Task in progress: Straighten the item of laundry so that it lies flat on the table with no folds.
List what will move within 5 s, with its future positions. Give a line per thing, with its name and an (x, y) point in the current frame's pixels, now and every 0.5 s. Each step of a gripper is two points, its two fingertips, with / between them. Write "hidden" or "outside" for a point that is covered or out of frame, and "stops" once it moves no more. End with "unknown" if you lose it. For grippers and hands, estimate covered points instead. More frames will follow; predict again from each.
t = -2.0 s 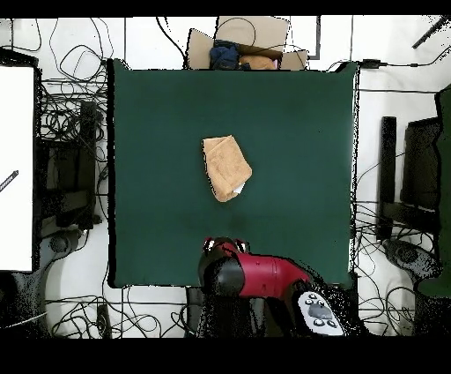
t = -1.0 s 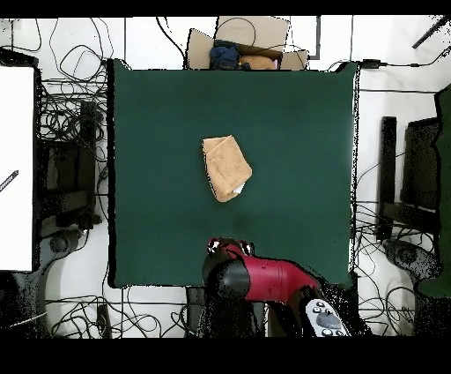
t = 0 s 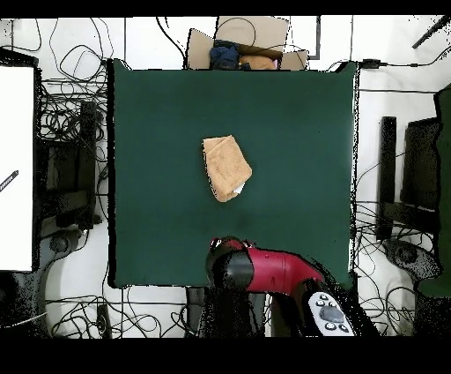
gripper: (225, 241)/(238, 242) (228, 234)/(241, 235) (229, 219)/(242, 220) (220, 206)/(234, 206) (215, 195)/(229, 195) (216, 178)/(230, 178) (217, 170)/(230, 171) stops

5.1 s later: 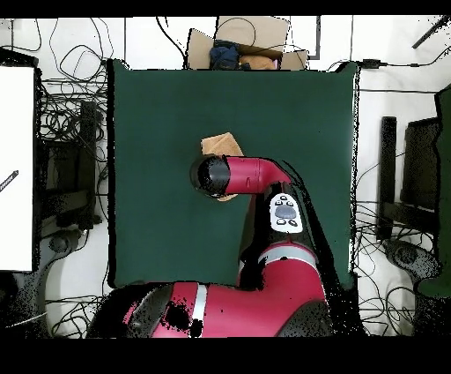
tan towel: (225, 166) (226, 166) (226, 166) (226, 166) (227, 167) (230, 170) (234, 172) stops
gripper: (217, 170)/(230, 170) (223, 169)/(223, 169) (223, 169)/(223, 169) (223, 169)/(223, 169) (223, 171)/(223, 171) (230, 172)/(230, 172) (234, 175)/(235, 175) (234, 177)/(234, 177) (235, 175)/(236, 175) stops

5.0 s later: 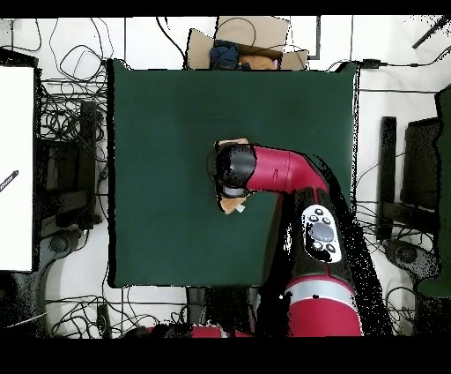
tan towel: (234, 175) (232, 176) (223, 177) (209, 177) (200, 177) (201, 179) (201, 179) (204, 179) stops
gripper: (237, 176)/(237, 176) (236, 177)/(236, 177) (227, 179)/(227, 179) (207, 178)/(207, 178) (197, 179)/(197, 179) (196, 183)/(196, 183) (197, 183)/(197, 183) (196, 183)/(201, 183) (195, 182)/(209, 183) (197, 182)/(211, 183) (199, 181)/(213, 183)

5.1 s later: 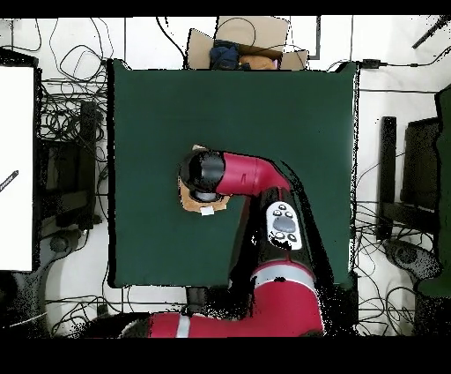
gripper: (207, 181)/(221, 182) (249, 185)/(262, 187) (256, 192)/(269, 194) (256, 191)/(269, 193) (259, 202)/(272, 205) (256, 201)/(271, 204) (230, 195)/(244, 197) (197, 194)/(212, 194) (173, 194)/(188, 193) (168, 192)/(182, 193) (172, 200)/(184, 201)

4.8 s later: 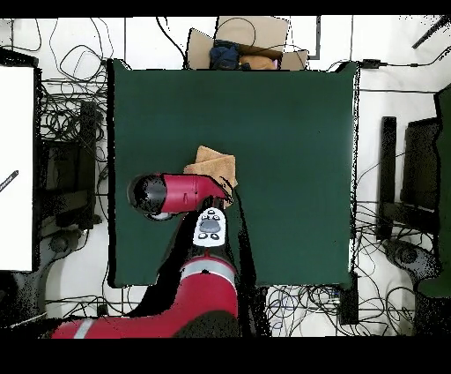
tan towel: (209, 181) (209, 181) (209, 181) (222, 178) (236, 176) (241, 175) stops
gripper: (168, 196)/(182, 197) (173, 199)/(186, 200) (174, 198)/(186, 200) (192, 194)/(204, 196) (212, 193)/(224, 196) (224, 195)/(236, 198) (223, 195)/(235, 198) (218, 200)/(231, 202) (211, 204)/(225, 207) (194, 205)/(208, 208) (186, 208)/(199, 210)

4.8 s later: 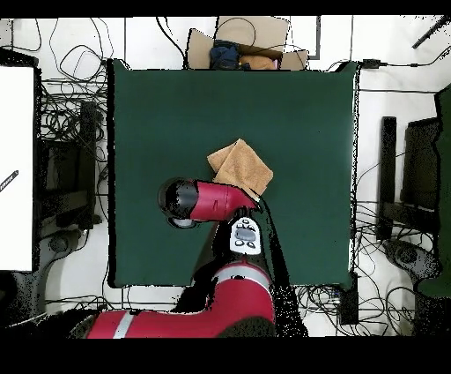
gripper: (190, 207)/(203, 210) (185, 206)/(197, 208) (185, 206)/(198, 208) (185, 206)/(198, 208) (188, 204)/(200, 207) (191, 201)/(203, 204) (191, 190)/(205, 193) (187, 167)/(200, 168) (171, 154)/(184, 154) (149, 158)/(162, 159) (141, 158)/(153, 160)

